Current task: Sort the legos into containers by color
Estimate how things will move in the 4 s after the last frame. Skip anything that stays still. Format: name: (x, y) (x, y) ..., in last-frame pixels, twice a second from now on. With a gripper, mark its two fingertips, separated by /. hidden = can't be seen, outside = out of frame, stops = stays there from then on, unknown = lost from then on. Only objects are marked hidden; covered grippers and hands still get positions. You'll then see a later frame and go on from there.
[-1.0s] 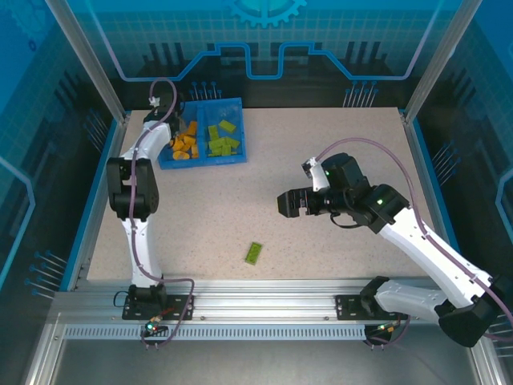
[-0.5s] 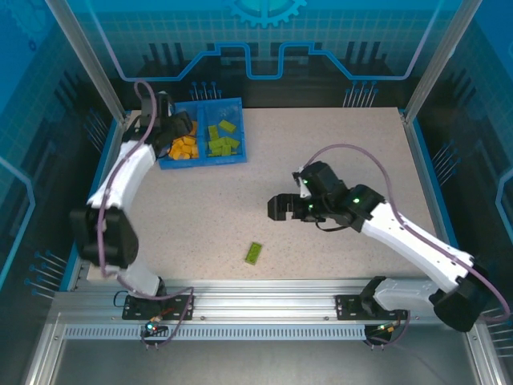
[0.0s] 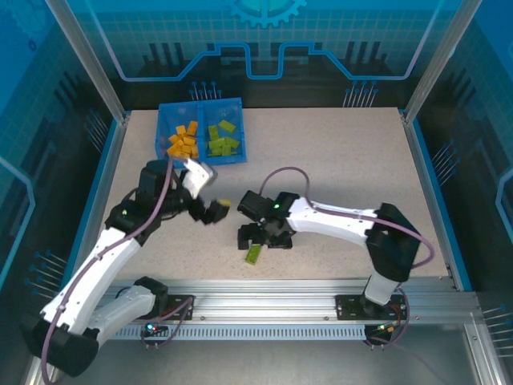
green lego brick: (253, 253) (256, 252) (265, 246) hidden hidden hidden (215, 145) stops
robot's left gripper: (209, 181)/(229, 202) (218, 218)/(221, 251) (220, 215)/(223, 248) (184, 176)/(209, 195) (155, 167)/(187, 173) (152, 168)/(184, 172) (153, 172)/(184, 170) (153, 202)/(182, 196) (170, 187)/(196, 187)
robot's right gripper: (246, 246)/(276, 246) (248, 254)/(265, 253) (260, 237)/(268, 236) (232, 166)/(239, 162) (215, 138)/(222, 135) (209, 139)/(222, 134) (223, 129)/(242, 122) (323, 185)/(355, 179) (337, 184)/(365, 183)

